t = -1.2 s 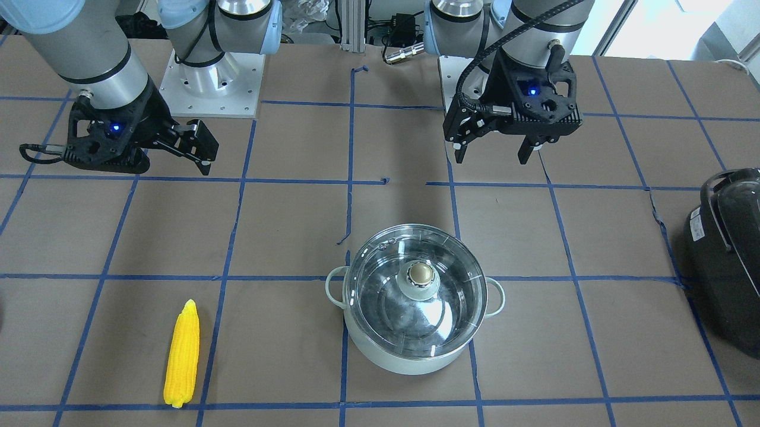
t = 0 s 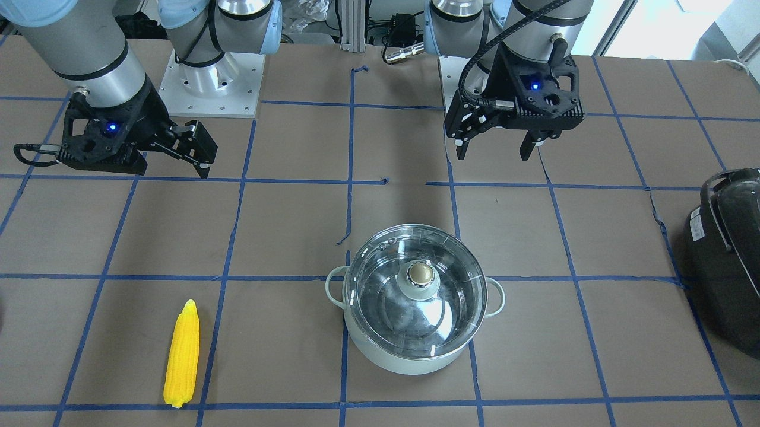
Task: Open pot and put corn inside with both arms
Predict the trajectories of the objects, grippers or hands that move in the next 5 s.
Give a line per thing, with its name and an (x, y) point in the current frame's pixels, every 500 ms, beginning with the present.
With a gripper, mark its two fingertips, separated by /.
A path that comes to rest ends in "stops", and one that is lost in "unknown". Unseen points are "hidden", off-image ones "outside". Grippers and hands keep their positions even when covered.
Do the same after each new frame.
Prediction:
glass pot lid: (416, 289) (416, 289) (416, 289) (416, 289) (416, 289) (416, 289) (416, 289) (423, 291) (462, 298) (501, 305) (545, 309)
robot's left gripper: (519, 158)/(461, 158) (521, 159)/(463, 159) (523, 160)/(465, 160) (521, 192)/(463, 192) (472, 244)/(417, 244) (444, 273)/(391, 273) (439, 280)/(393, 280) (435, 280)/(399, 280) (433, 281)/(405, 281) (464, 287)/(435, 288) (574, 300)/(544, 300)
robot's right gripper: (205, 175)/(147, 171) (206, 174)/(149, 170) (205, 172)/(148, 168) (207, 177)/(150, 173) (203, 182)/(144, 179) (204, 213)/(147, 209) (181, 269)/(124, 272) (180, 329)/(125, 335) (194, 345)/(143, 352) (200, 352)/(153, 358) (192, 356)/(169, 359)

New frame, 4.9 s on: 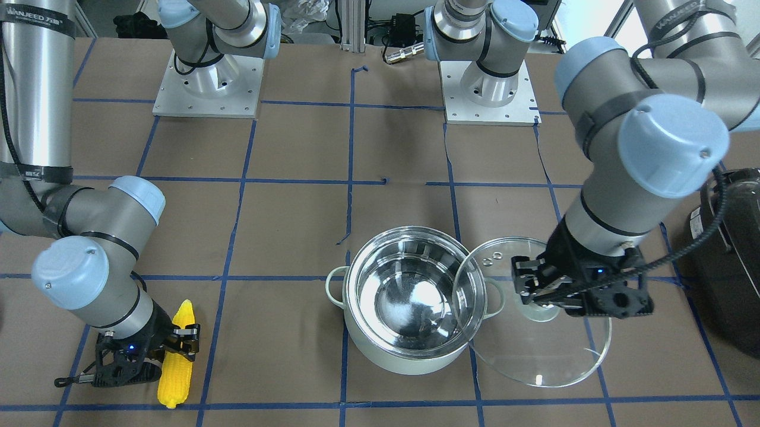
yellow corn cob: (178, 355) (170, 358) (250, 333) (339, 306) (394, 293) (408, 298) (417, 302) stops
glass pot lid: (533, 311) (596, 299) (592, 292) (582, 287) stops
robot's left gripper: (552, 299)/(522, 299) (623, 292)/(596, 289) (600, 280)/(577, 277) (596, 277)/(574, 275) (596, 279)/(574, 276) (598, 279)/(575, 277) (621, 276)/(575, 271) (617, 235)/(561, 225) (556, 179)/(494, 176) (543, 173)/(481, 171) (551, 178)/(491, 176)
robot's right gripper: (196, 355)/(165, 360) (184, 361)/(165, 363) (256, 351)/(236, 351) (367, 301)/(346, 301) (416, 281)/(397, 283) (430, 289)/(403, 292) (424, 279)/(370, 284) (322, 273)/(261, 273) (206, 229)/(142, 225) (188, 209)/(126, 204) (185, 208)/(122, 203)

